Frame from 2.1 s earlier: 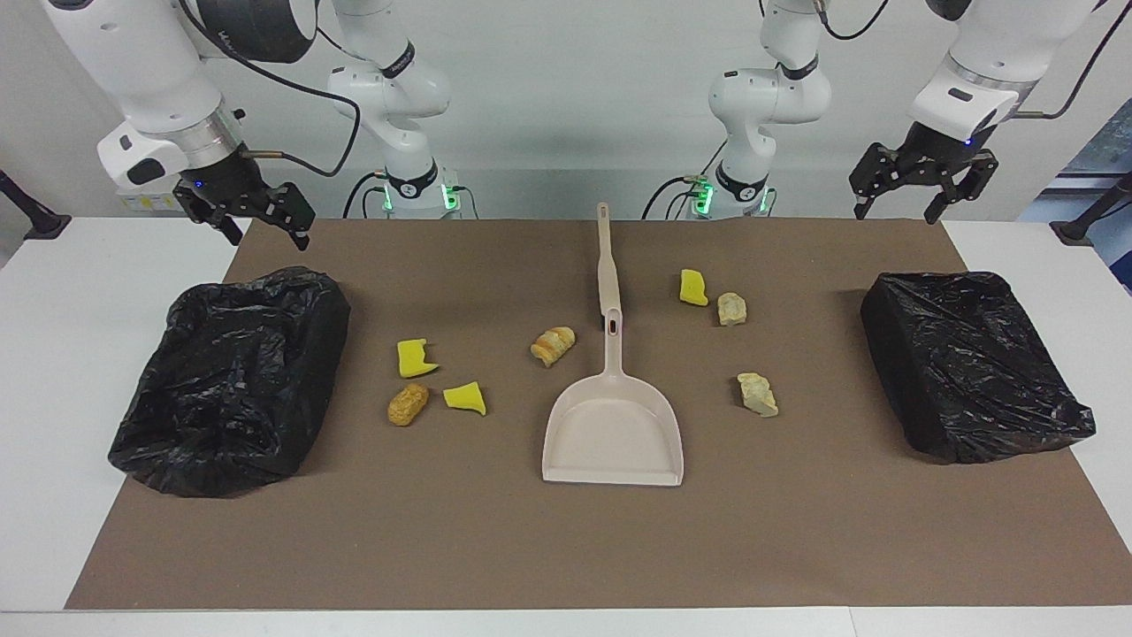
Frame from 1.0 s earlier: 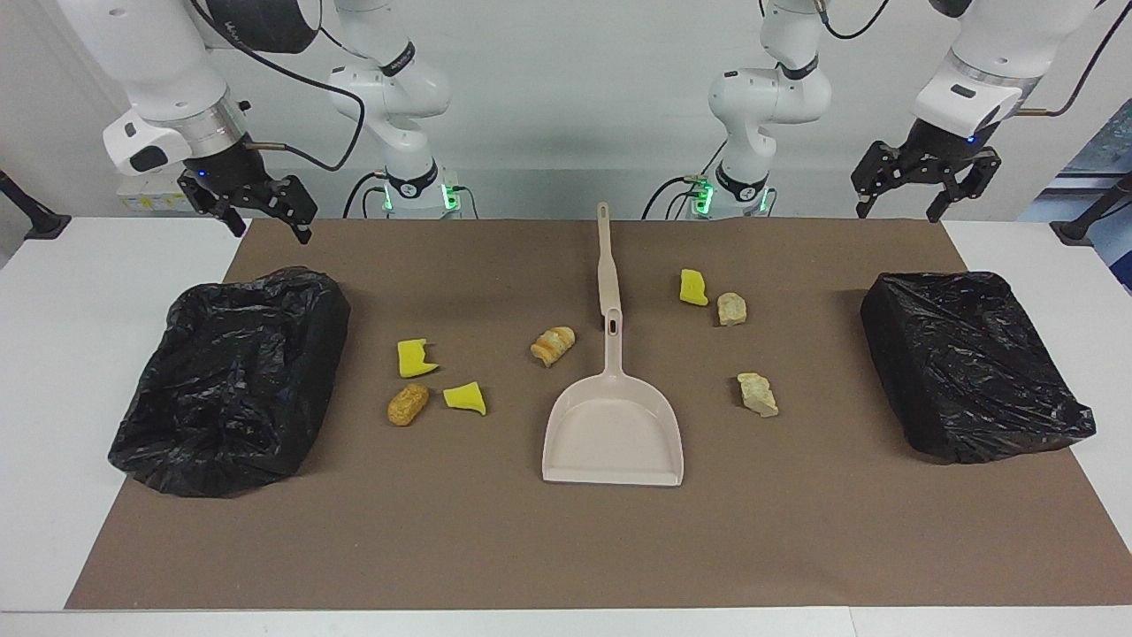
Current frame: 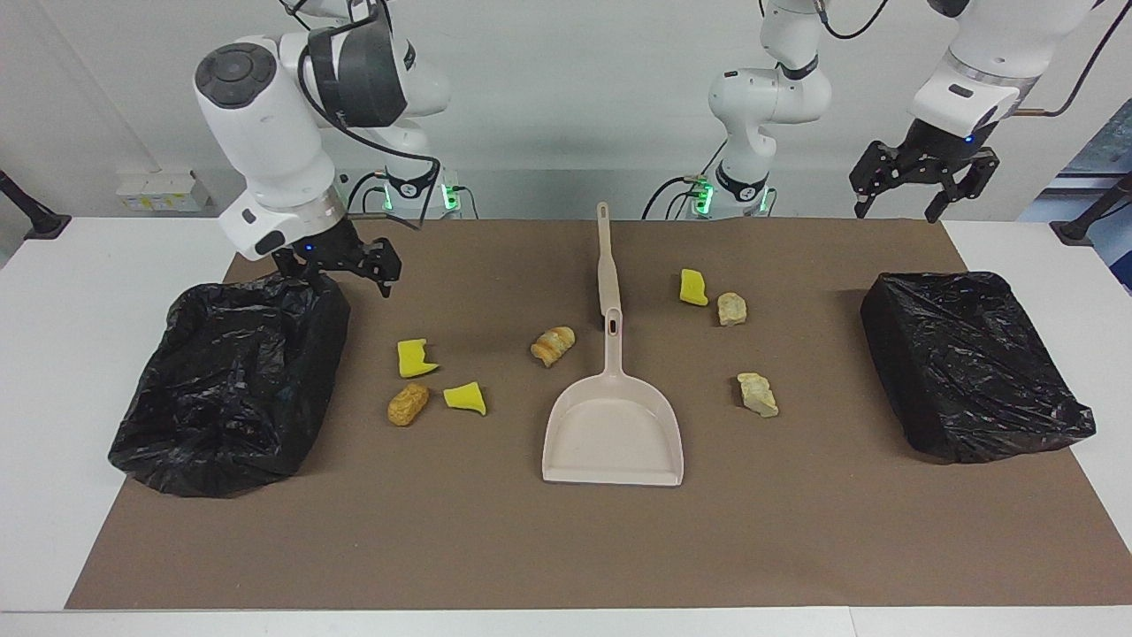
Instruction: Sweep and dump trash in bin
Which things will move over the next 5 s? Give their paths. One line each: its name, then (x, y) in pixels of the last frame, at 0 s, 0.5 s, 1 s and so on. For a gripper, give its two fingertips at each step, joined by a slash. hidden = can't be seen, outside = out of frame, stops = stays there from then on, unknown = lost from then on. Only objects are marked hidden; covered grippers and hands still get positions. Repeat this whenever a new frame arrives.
beige dustpan: (612, 421) (612, 421) (612, 421) (612, 421) (612, 421) (613, 420) (593, 424) (558, 428) (542, 422) (560, 399) (581, 372)
beige hand brush: (607, 265) (607, 265) (607, 265) hidden hidden hidden hidden hidden (614, 280) (647, 290) (708, 300)
left gripper: (318, 292)/(386, 296) (341, 305)/(408, 309) (495, 346)/(559, 348) (569, 361)/(626, 364) (588, 363)/(642, 366) (597, 359)/(630, 362) (585, 359)/(605, 360) (535, 357)/(555, 356) (492, 354)/(512, 349) (485, 356)/(501, 345) (501, 347)/(513, 334)
right gripper: (860, 218)/(932, 221) (855, 218)/(928, 221) (713, 219)/(777, 224) (654, 220)/(705, 226) (621, 221)/(660, 224) (603, 221)/(629, 222) (601, 221)/(620, 221) (600, 224)/(618, 224) (607, 229)/(625, 229) (633, 238)/(651, 237) (684, 247)/(700, 244)

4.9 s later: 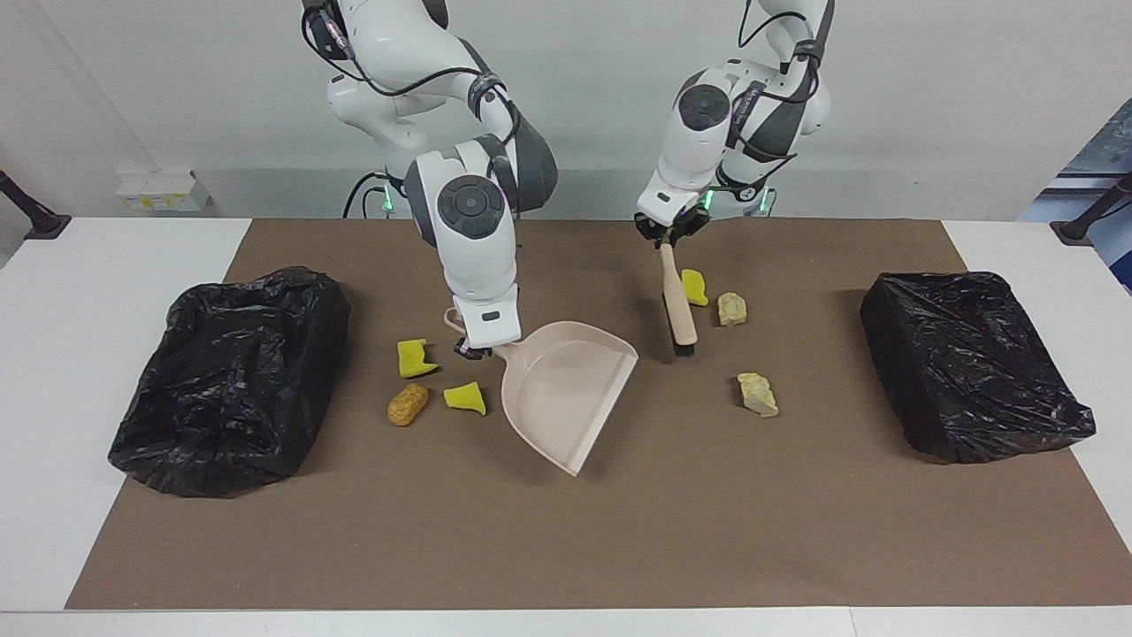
beige dustpan: (559, 386) (625, 341) (611, 339) (602, 327) (606, 326) (605, 329) (602, 333) (597, 338) stops
beige hand brush: (676, 299) (777, 301) (778, 287) (749, 269) (706, 277) (685, 290) (654, 292) (642, 295) (658, 302) (693, 317) (760, 341)
yellow and green sponge piece: (693, 287) (693, 287) (693, 287) (693, 287) (685, 301) (671, 315) (645, 320) (636, 329) (650, 337) (676, 350) (730, 370)
small pale food chunk: (732, 310) (732, 310) (732, 310) (732, 311) (724, 330) (713, 351) stops
left gripper: (472, 356)/(486, 343) (560, 329)/(567, 315) (553, 328)/(560, 312) (550, 317)/(557, 301) (553, 322)/(560, 306) (554, 322)/(561, 306) (551, 323)/(558, 307) (545, 325)/(552, 309) stops
right gripper: (658, 244)/(674, 242) (740, 252)/(756, 247) (740, 241)/(756, 236) (710, 231)/(726, 225) (665, 243)/(681, 236) (655, 249)/(671, 243) (634, 245)/(650, 242) (624, 243)/(641, 241) (641, 246)/(659, 245) (681, 261)/(699, 260) (755, 286)/(772, 286)

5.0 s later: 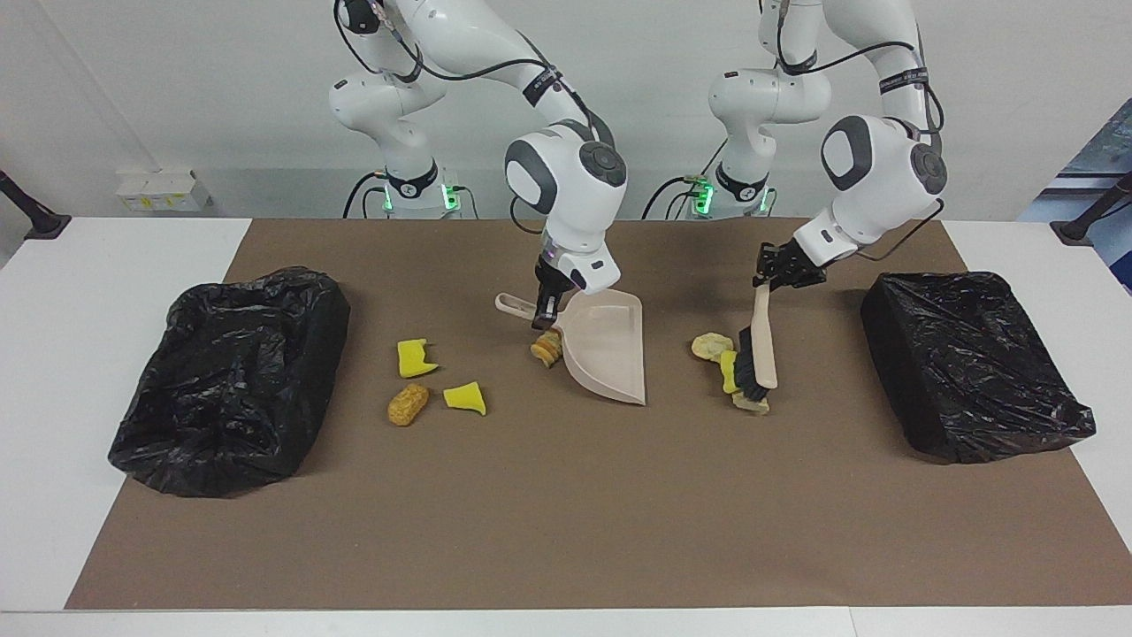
beige hand brush: (761, 341) (783, 362) (794, 368) (757, 356) (705, 339) (652, 317) (661, 306) (678, 293) (696, 281) (689, 291) (660, 310)
yellow and green sponge piece: (730, 370) (749, 379) (765, 380) (737, 373) (686, 355) (633, 332) (637, 329) (656, 330) (669, 330) (666, 333) (642, 350)
small pale food chunk: (713, 347) (713, 347) (713, 347) (708, 342) (689, 325) (668, 308) (671, 309) (672, 308) (672, 308) (668, 309) (643, 325)
large pale food chunk: (752, 396) (760, 404) (764, 407) (744, 400) (695, 381) (639, 356) (628, 350) (621, 346) (613, 337) stops
right gripper: (755, 287)/(773, 287) (773, 307)/(791, 307) (781, 316)/(799, 316) (747, 307)/(765, 307) (697, 288)/(715, 288) (644, 264)/(662, 264) (644, 254)/(662, 253) (651, 246)/(669, 243) (661, 237)/(678, 233) (652, 250)/(667, 244) (630, 268)/(646, 263)

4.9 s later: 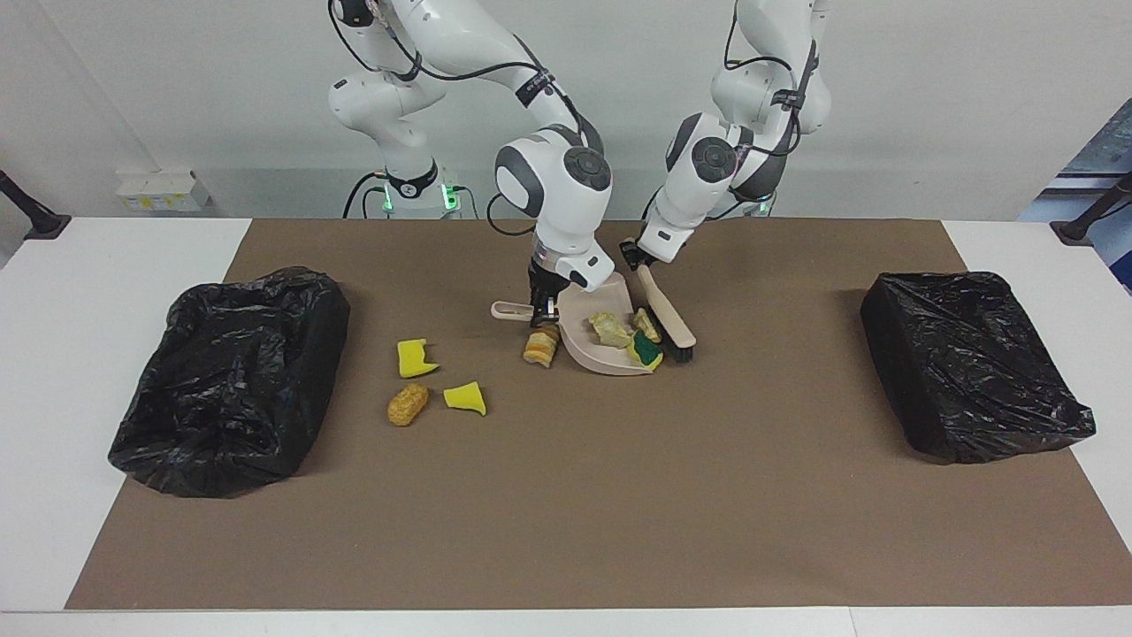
beige dustpan: (592, 324) (599, 324) (596, 327) (549, 327) (500, 326) (374, 340) (241, 329) (142, 317) (132, 304) (114, 295) (186, 314)
beige hand brush: (663, 310) (639, 310) (657, 298) (666, 288) (675, 277) (677, 273) (670, 265) (651, 254) (628, 250) stops
yellow and green sponge piece: (646, 350) (616, 349) (612, 349) (567, 350) (519, 352) (389, 368) (254, 359) (159, 349) (173, 349) (195, 360) hidden
small pale food chunk: (647, 326) (618, 322) (609, 319) (564, 317) (517, 315) (395, 329) (268, 321) (178, 313) (193, 315) (226, 326) hidden
large pale food chunk: (610, 331) (590, 327) (581, 326) (533, 326) (484, 326) (356, 335) (223, 322) (133, 308) (156, 310) (195, 319) hidden
left gripper: (541, 326)/(545, 310) (546, 326)/(550, 310) (537, 329)/(540, 313) (479, 332)/(483, 316) (419, 334)/(423, 318) (270, 333)/(276, 317) (129, 312)/(137, 296) (21, 289)/(32, 273) (22, 277)/(37, 261) (10, 260)/(24, 245) (84, 288)/(94, 270)
right gripper: (631, 269)/(647, 264) (618, 264)/(635, 260) (637, 249)/(655, 247) (647, 238)/(665, 236) (657, 228)/(675, 226) (659, 224)/(677, 222) (652, 219)/(670, 218) (635, 212)/(652, 210) (612, 207)/(630, 207) (609, 209)/(626, 209) (599, 210)/(628, 212)

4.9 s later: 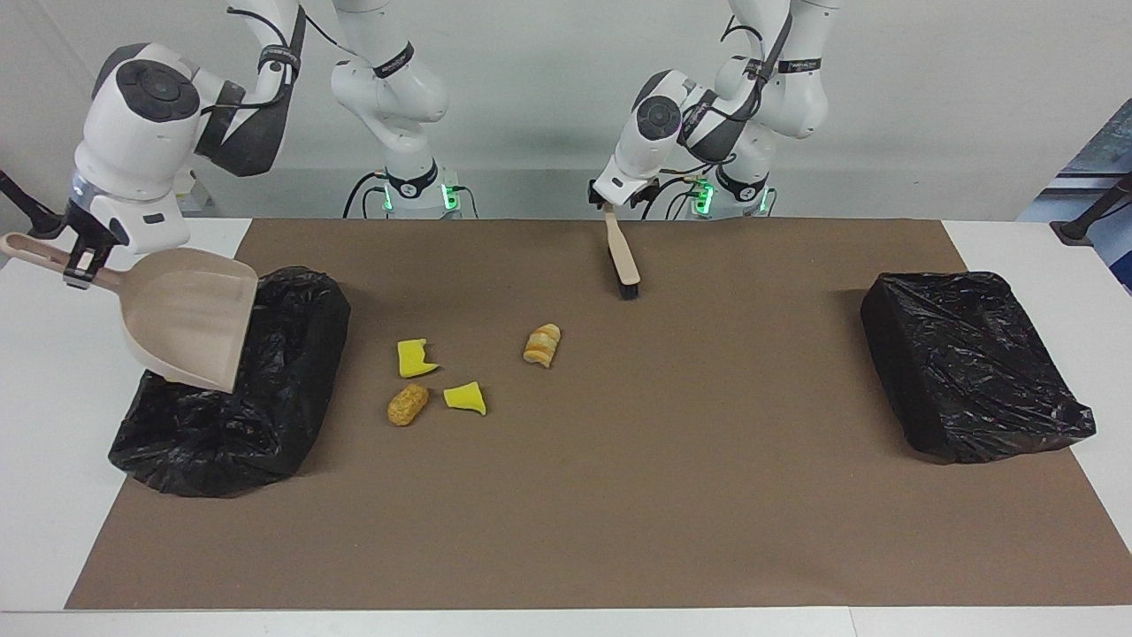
beige dustpan: (177, 311) (240, 329) (369, 358) (479, 378) (521, 385) (568, 397) (605, 407) stops
left gripper: (74, 285)/(85, 267) (141, 306)/(150, 288) (281, 319)/(294, 306) (418, 320)/(440, 310) (484, 319)/(506, 314) (549, 329)/(571, 328) (591, 344)/(620, 345) (589, 339)/(641, 341) (588, 312)/(644, 311) (596, 249)/(647, 244) (589, 216)/(633, 213)
right gripper: (598, 209)/(624, 211) (603, 221)/(650, 224) (672, 235)/(726, 242) (771, 230)/(834, 240) (812, 203)/(881, 213) (842, 187)/(915, 197) (853, 185)/(925, 196) (852, 184)/(925, 196) (850, 186)/(922, 198) (822, 222)/(895, 237) (716, 282)/(781, 298)

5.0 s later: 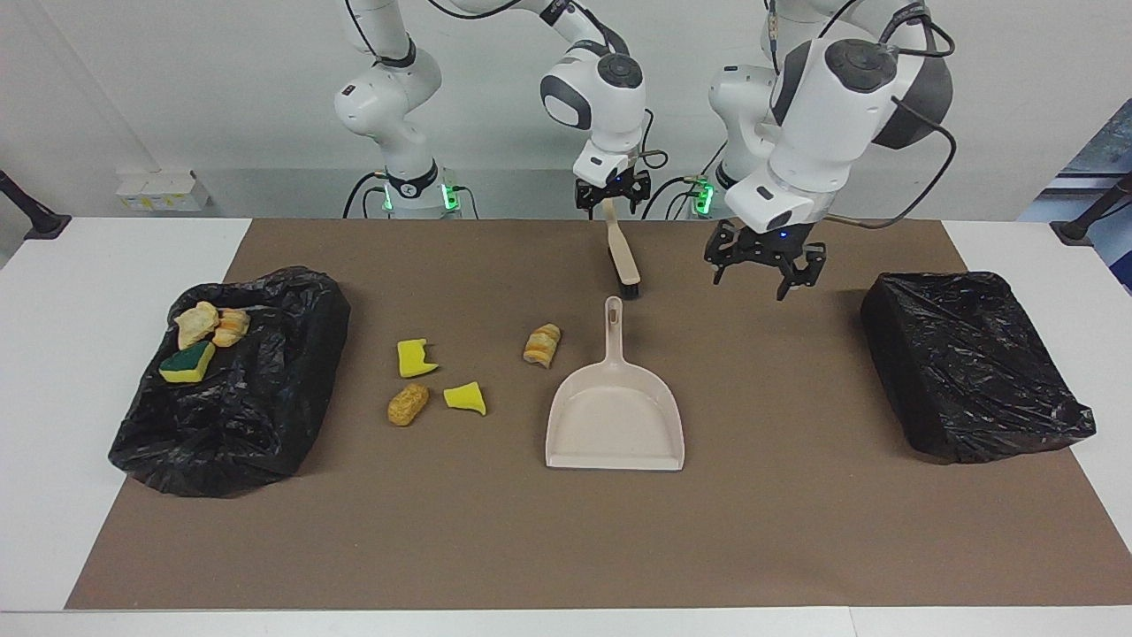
beige dustpan: (614, 407) (614, 407) (614, 407) (614, 407) (614, 407) (614, 407) (613, 416) (640, 399) (649, 386) (649, 361) (647, 335)
beige hand brush: (619, 246) (619, 246) hidden hidden hidden (594, 244) (541, 260) (463, 302) (410, 328) (392, 356) (417, 370)
brown nugget: (409, 405) (409, 405) (409, 405) (409, 405) (409, 405) (409, 405) (409, 405) (409, 405) (409, 405) (413, 404) (442, 398)
left gripper: (589, 216)/(633, 212) (592, 216)/(626, 214) (594, 215)/(621, 214) (596, 214)/(617, 214) (599, 213)/(616, 213) (588, 211)/(603, 211) (538, 210)/(554, 210) (461, 248)/(477, 248) (408, 273)/(424, 273) (387, 302)/(404, 302) (405, 317)/(421, 317)
right gripper: (715, 283)/(780, 299) (670, 290)/(730, 304) (625, 309)/(680, 320) (589, 324)/(640, 333) (598, 332)/(631, 337) (603, 334)/(628, 339) (621, 338)/(642, 343) (672, 321)/(692, 329) (695, 314)/(713, 324) (705, 304)/(719, 315) (706, 287)/(718, 299)

